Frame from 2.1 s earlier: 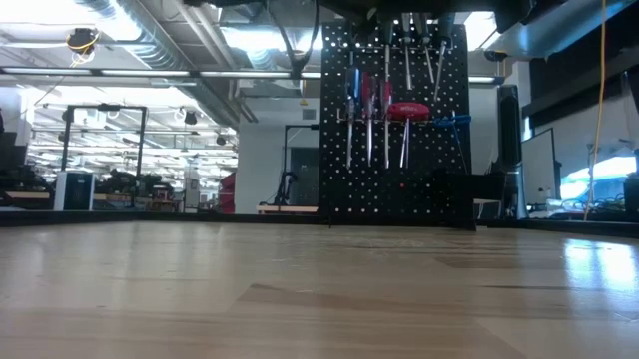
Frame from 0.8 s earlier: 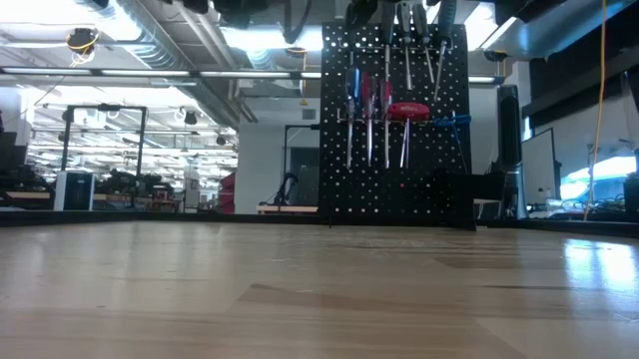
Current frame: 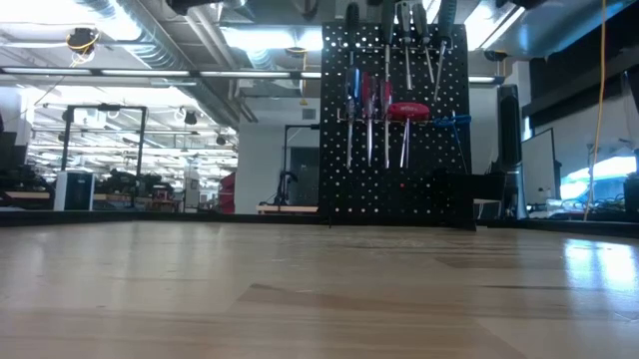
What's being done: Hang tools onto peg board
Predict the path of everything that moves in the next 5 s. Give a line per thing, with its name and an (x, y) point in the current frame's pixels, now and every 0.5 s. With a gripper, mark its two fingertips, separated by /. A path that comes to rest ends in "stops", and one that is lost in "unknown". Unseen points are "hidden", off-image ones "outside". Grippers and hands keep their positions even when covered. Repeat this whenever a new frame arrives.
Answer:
gray-handled scissors: hidden hidden hidden (329, 4) (338, 15) (339, 12) (339, 9) (339, 14) stops
robot's left gripper: outside (245, 34)/(248, 29) (262, 50)/(267, 46) (281, 54)/(285, 50) (291, 45)/(294, 40) stops
robot's right gripper: outside outside outside (332, 8)/(333, 10) (331, 22)/(332, 23) (333, 21)/(334, 23) (333, 10)/(334, 12) outside/(335, 2) outside/(333, 3) outside/(333, 3) outside

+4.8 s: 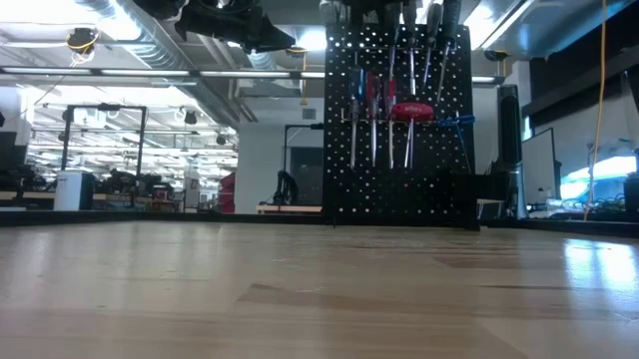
gray-handled scissors: (334, 17) (336, 16) (338, 15) (339, 11) (335, 6) hidden hidden hidden hidden hidden (321, 1)
robot's left gripper: (290, 46)/(293, 43) (290, 46)/(293, 43) (290, 47)/(293, 44) (290, 48)/(293, 45) (290, 48)/(293, 45) (290, 38)/(294, 35) (295, 14)/(296, 7) (309, 11)/(309, 3) (314, 7)/outside (288, 36)/(293, 36) (285, 38)/(290, 38)
robot's right gripper: outside outside (334, 13)/(335, 16) (335, 20)/(337, 22) (328, 2)/(330, 5) outside outside outside outside outside (312, 2)/(314, 3)

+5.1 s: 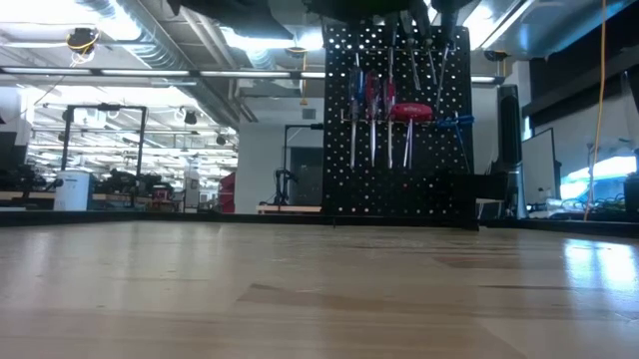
robot's left gripper: (285, 38)/(290, 38) (285, 40)/(290, 40) (285, 40)/(290, 39) (285, 40)/(290, 40) (285, 40)/(290, 40) (285, 40)/(290, 40) (285, 41)/(290, 40) (287, 36)/(290, 33) outside outside outside
robot's right gripper: (314, 5)/(315, 6) (317, 8)/(319, 9) (317, 7)/(319, 9) (318, 14)/(320, 15) (314, 4)/(316, 6) (320, 7)/(322, 9) (317, 16)/(319, 17) outside outside stops

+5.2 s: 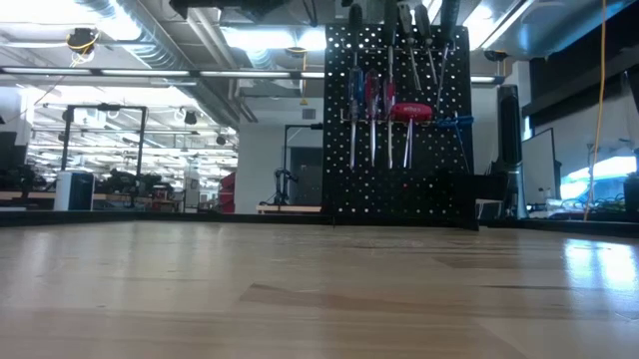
robot's left gripper: outside (284, 4)/outside (276, 28)/(277, 23) (277, 27)/(278, 22) (278, 27)/(279, 21) (294, 49)/(296, 42) (315, 84)/(318, 79) (330, 89)/(331, 83) (338, 87)/(339, 81) (334, 88)/(335, 81) (310, 76)/(312, 69)
robot's right gripper: outside outside outside (324, 7)/(326, 8) (323, 12)/(325, 14) outside outside outside outside outside outside

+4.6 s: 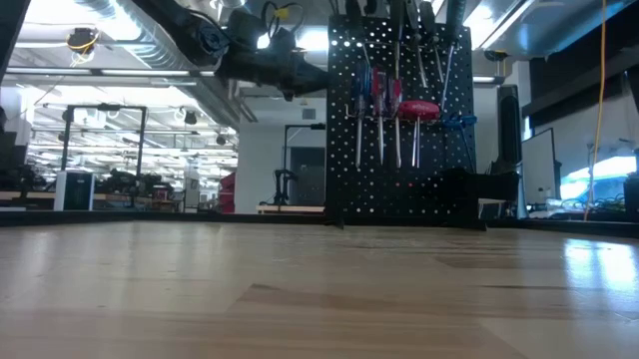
gray-handled scissors: hidden hidden hidden hidden hidden (380, 22) (392, 34) (391, 38) (389, 39) (381, 48) (379, 57)
robot's left gripper: (329, 85)/(330, 78) (306, 68)/(306, 61) (301, 55)/(301, 47) (320, 32)/(318, 21) (333, 11)/outside (331, 15)/(327, 3) stops
robot's right gripper: outside outside outside (390, 6)/(391, 8) outside (379, 9)/(380, 11) (389, 20)/(390, 22) (391, 21)/(391, 24) (386, 25)/(386, 28) (375, 35)/(375, 38) (377, 50)/(378, 52)

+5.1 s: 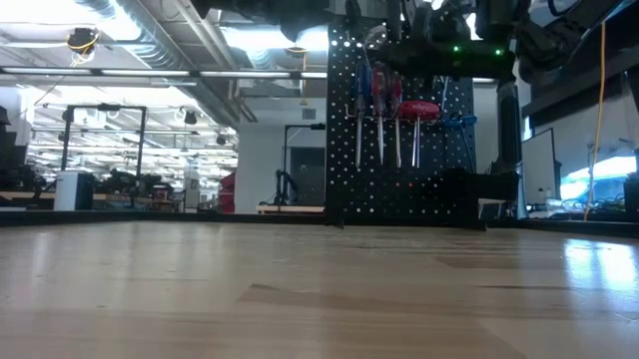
gray-handled scissors: (378, 59) (377, 61) (376, 62) (374, 64) (373, 65) (372, 66) (372, 66) (371, 66) (369, 66) (363, 68) (363, 68)
robot's left gripper: (331, 17)/(326, 5) (331, 17)/(326, 5) (331, 16)/(327, 4) (331, 16)/(327, 4) (331, 16)/(327, 4) (331, 18)/(326, 4) (308, 51)/(308, 39) (335, 123)/(339, 114) (334, 141)/(340, 135) (331, 140)/(337, 134) (311, 59)/(311, 53)
robot's right gripper: (377, 53)/(378, 55) (375, 66)/(376, 68) (374, 66)/(377, 71) (373, 66)/(378, 75) (386, 55)/(390, 64) (405, 1)/(405, 15) (406, 2)/(404, 18) (412, 12)/(409, 29) (418, 15)/(415, 31) (417, 16)/(414, 32) outside

